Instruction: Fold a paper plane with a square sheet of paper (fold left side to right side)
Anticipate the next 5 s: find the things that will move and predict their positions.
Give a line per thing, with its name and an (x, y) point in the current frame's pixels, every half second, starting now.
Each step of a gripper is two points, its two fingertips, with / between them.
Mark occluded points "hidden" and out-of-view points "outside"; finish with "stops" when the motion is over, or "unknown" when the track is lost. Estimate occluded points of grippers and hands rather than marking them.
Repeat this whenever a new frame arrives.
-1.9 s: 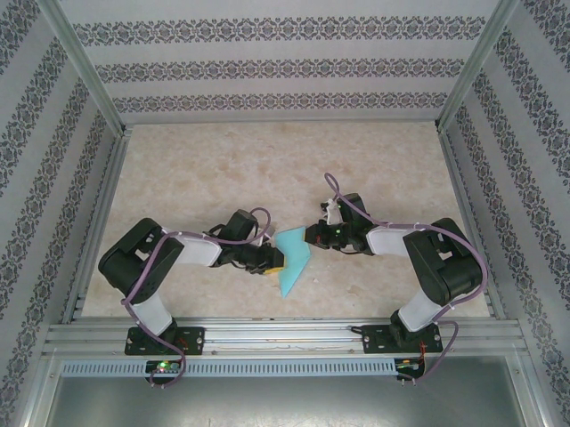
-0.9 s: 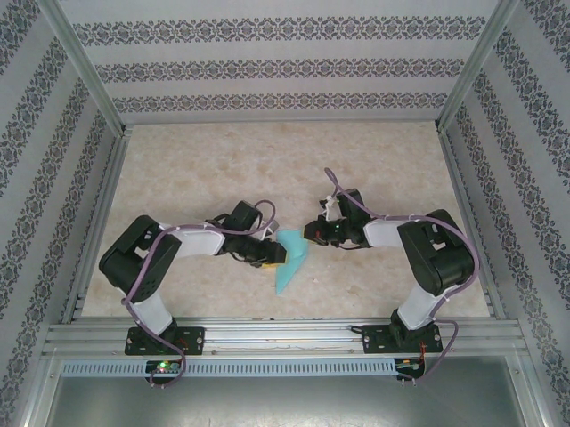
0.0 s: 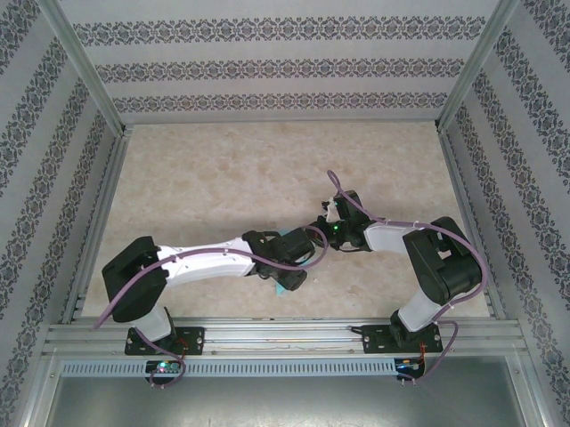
robot's left gripper: (285, 268)/(297, 279) (286, 267)/(297, 281) (283, 266)/(291, 276) (283, 274)/(290, 282) (283, 272)/(291, 283) (282, 270)/(290, 280) (283, 273)/(287, 278) (284, 277)/(285, 279) (280, 275)/(280, 275) (279, 271)/(279, 271) (283, 267)/(283, 267)
robot's right gripper: (303, 237)/(303, 237) (302, 238)/(302, 238) (302, 239)/(302, 239) (303, 240)/(304, 240) (304, 242)/(304, 242) (302, 242)/(303, 243) (301, 243)/(302, 243) (302, 243)/(305, 244) (329, 222)/(339, 229) (323, 236)/(334, 242) (303, 242)/(312, 246)

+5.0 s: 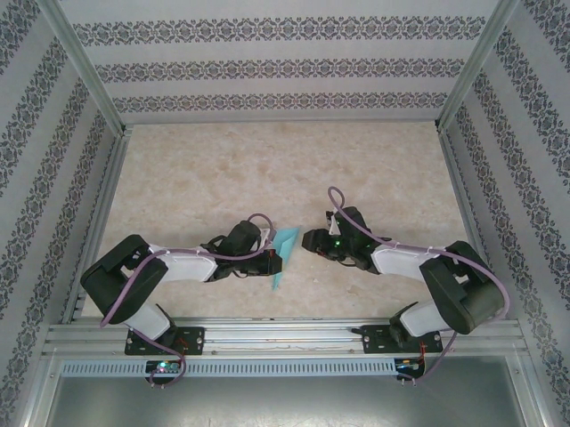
robot's left gripper: (283, 267)/(283, 267) (284, 264)/(284, 264) (284, 262)/(284, 262) (284, 262)/(284, 262) (283, 263)/(284, 262) (283, 262)/(286, 260) (272, 254)/(279, 250) (278, 252)/(282, 249) (277, 251)/(279, 250) stops
robot's right gripper: (303, 242)/(312, 246) (292, 237)/(301, 241) (287, 237)/(296, 241) (284, 237)/(292, 241) stops

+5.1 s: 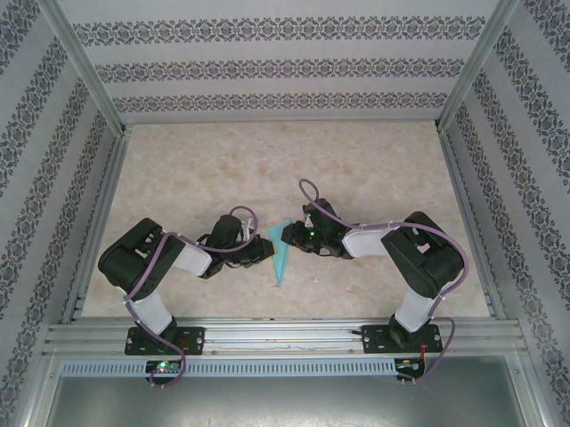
robot's left gripper: (275, 252)/(276, 251) (275, 252)/(276, 251) (276, 252)/(276, 252) (276, 252)/(276, 252) (276, 253)/(276, 253) (276, 253)/(276, 253) (276, 253)/(276, 253) (276, 253)/(276, 253) (262, 241)/(267, 238) (272, 248)/(273, 248) (285, 260)/(286, 259)

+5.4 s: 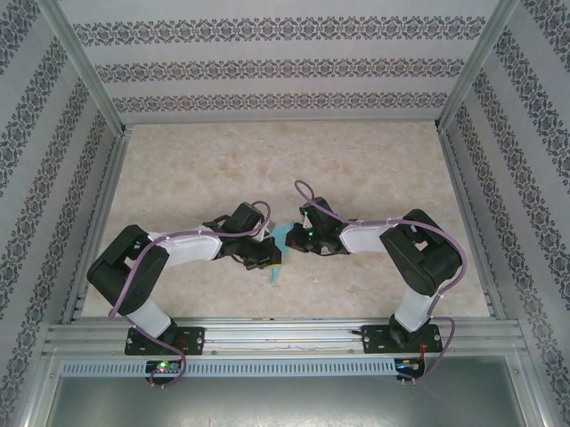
robot's right gripper: (287, 244)/(288, 244) (287, 244)/(288, 244) (287, 243)/(288, 244) (292, 235)/(293, 235) (303, 231)/(309, 232) (297, 242)/(297, 242) (288, 247)/(289, 247) (283, 247)/(284, 247) (284, 250)/(284, 250) (286, 249)/(286, 249) (292, 242)/(292, 242)

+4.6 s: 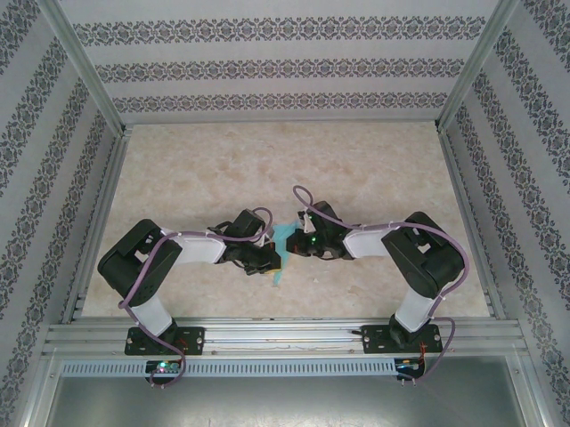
robot's right gripper: (287, 247)/(288, 247) (293, 241)/(293, 241) (294, 233)/(294, 233) (289, 235)/(289, 236) (294, 232)/(295, 232) (300, 223)/(301, 223) (312, 212)/(312, 212) (292, 236)/(292, 237) (285, 249)/(285, 249) stops

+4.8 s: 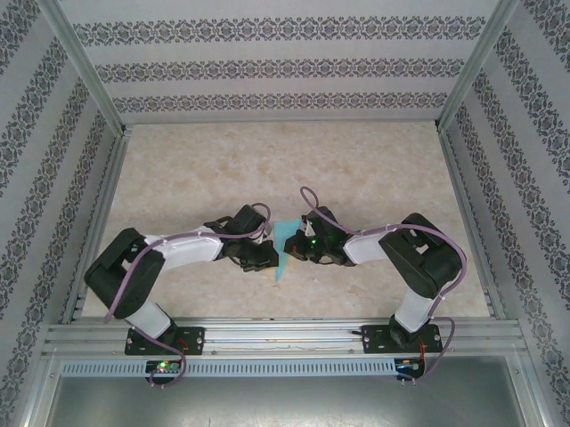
robot's left gripper: (276, 267)/(278, 266) (282, 270)/(282, 270) (286, 271)/(286, 271) (285, 273)/(285, 273) (284, 276)/(284, 276) (284, 276)/(284, 276) (283, 277)/(283, 277) (280, 282)/(280, 282) (276, 280)/(276, 280) (285, 272)/(285, 272) (283, 273)/(283, 273)

